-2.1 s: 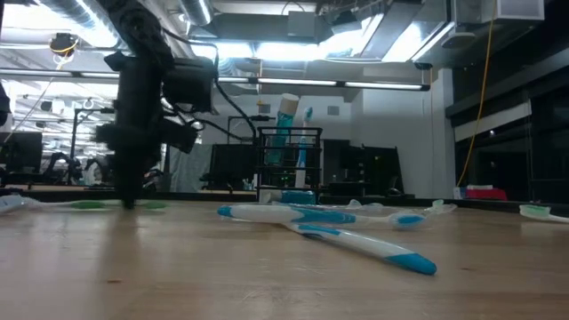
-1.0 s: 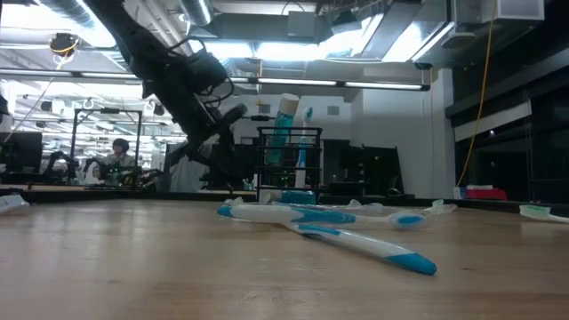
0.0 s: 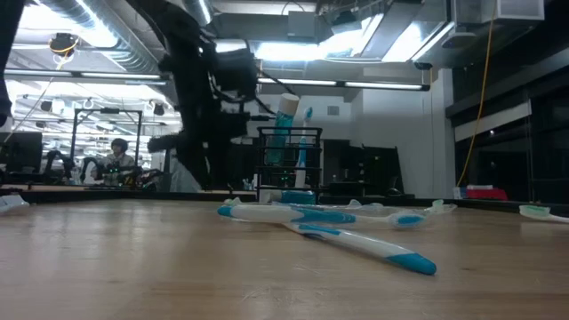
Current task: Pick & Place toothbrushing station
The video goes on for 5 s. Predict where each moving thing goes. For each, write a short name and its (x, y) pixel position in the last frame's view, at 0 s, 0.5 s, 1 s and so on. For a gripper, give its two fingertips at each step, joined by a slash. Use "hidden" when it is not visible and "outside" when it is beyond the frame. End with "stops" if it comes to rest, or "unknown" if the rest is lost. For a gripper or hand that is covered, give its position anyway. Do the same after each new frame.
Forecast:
green and white toothbrush: (235, 204) (235, 204) (235, 204) (218, 202) (238, 154) (258, 105) (266, 72) (266, 49) (280, 66) (279, 106) (271, 128)
robot's left gripper: (219, 185)/(206, 189) (239, 192)/(226, 196) (242, 201)/(230, 205) (244, 201)/(244, 201) (255, 156)/(255, 156) (280, 75)/(280, 75) (293, 28)/(293, 28) outside (296, 4)/(296, 4) (283, 59)/(284, 59) (267, 90)/(267, 89)

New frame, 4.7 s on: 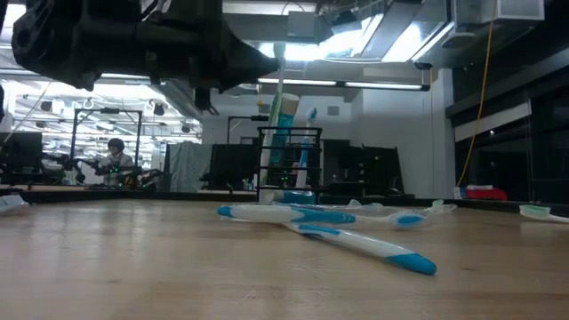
green and white toothbrush: (272, 123) (271, 131) (269, 140) stops
blue and white toothbrush: (11, 204) (11, 204) (11, 204) (11, 204) (11, 204) (11, 204) (10, 204) (13, 205) (31, 203) (82, 186) (179, 145)
robot's left gripper: (280, 67)/(280, 67) (269, 92)/(270, 91) (260, 47)/(265, 30) (176, 70)/(176, 60) (3, 136)/(15, 136) outside/(18, 171) outside/(26, 185) (2, 195)/(27, 199) (53, 202)/(54, 202) (159, 150)/(159, 150) (260, 58)/(260, 58)

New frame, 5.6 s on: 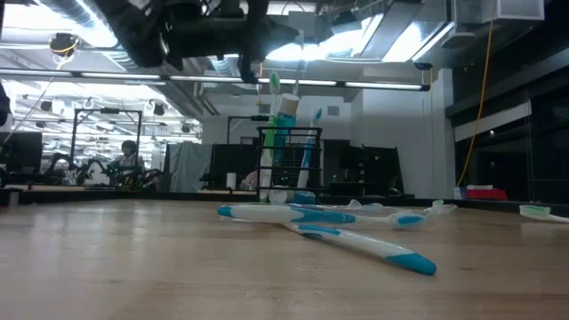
blue and white toothbrush: (295, 96) (296, 115) (297, 135) (298, 154) (299, 155) stops
robot's left gripper: (299, 35)/(299, 35) (300, 62)/(300, 62) (284, 76)/(284, 76) (285, 115)/(289, 109) (274, 66)/(278, 54) (121, 65)/(100, 48) outside outside (12, 248)/outside outside (108, 296)/(106, 296)

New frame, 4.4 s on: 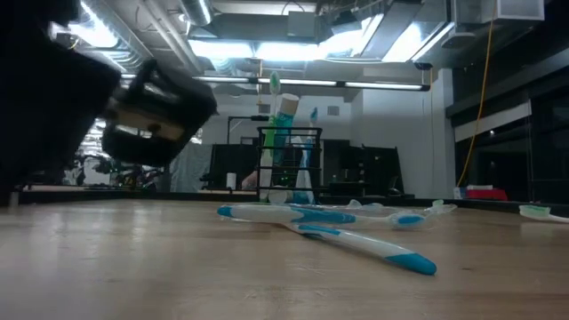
plastic-wrapped green toothbrush: hidden hidden (100, 238) (103, 239) (106, 239) (147, 186) (242, 54) (276, 33) (303, 55) (311, 95) (311, 117)
robot's left gripper: outside (83, 313)/(81, 314) (126, 244)/(100, 252) (169, 218)/(130, 224) (171, 252)/(147, 259) (188, 214)/(187, 214) (289, 45)/(289, 45) outside (315, 10)/(315, 10) (328, 33)/(328, 33) (328, 63)/(331, 62)

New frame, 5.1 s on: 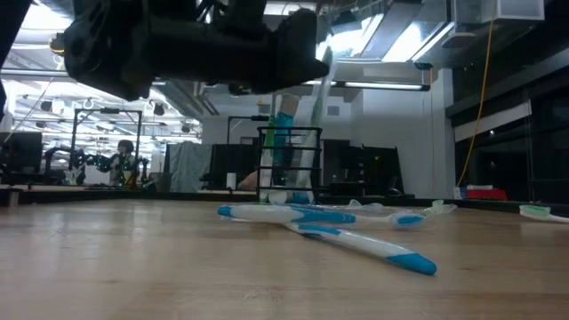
plastic-wrapped green toothbrush: (311, 120) (299, 120) (299, 130) stops
plastic-wrapped blue toothbrush: (322, 215) (322, 215) (322, 215) (322, 215) (322, 215) (322, 215) (322, 215) (322, 215) (322, 215) (322, 215) (342, 217)
blue and white toothbrush: (357, 243) (357, 243) (357, 243) (357, 243) (357, 243) (357, 243) (357, 243) (357, 243) (357, 243) (357, 243) (344, 241)
robot's left gripper: (324, 71)/(330, 70) (281, 52)/(294, 52) (305, 85)/(311, 85) (308, 43)/(310, 42) (282, 94)/(283, 94) (286, 103)/(286, 103) (285, 103)/(285, 103) (285, 95)/(286, 95) (238, 112)/(238, 112) (278, 166)/(278, 163) (265, 203)/(264, 204)

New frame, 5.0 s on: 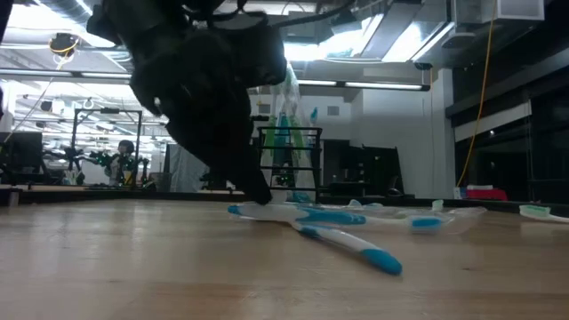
plastic-wrapped blue toothbrush: (342, 217) (342, 217) (333, 217) (324, 216) (336, 186) (356, 124) hidden hidden hidden hidden hidden
blue and white toothbrush: (344, 241) (344, 241) (337, 241) (330, 242) stops
robot's left gripper: (265, 203)/(264, 204) (273, 193)/(272, 195) (265, 220)/(264, 225) (254, 225)/(254, 226) (253, 193)/(253, 193) (287, 109)/(287, 108) outside outside outside outside outside

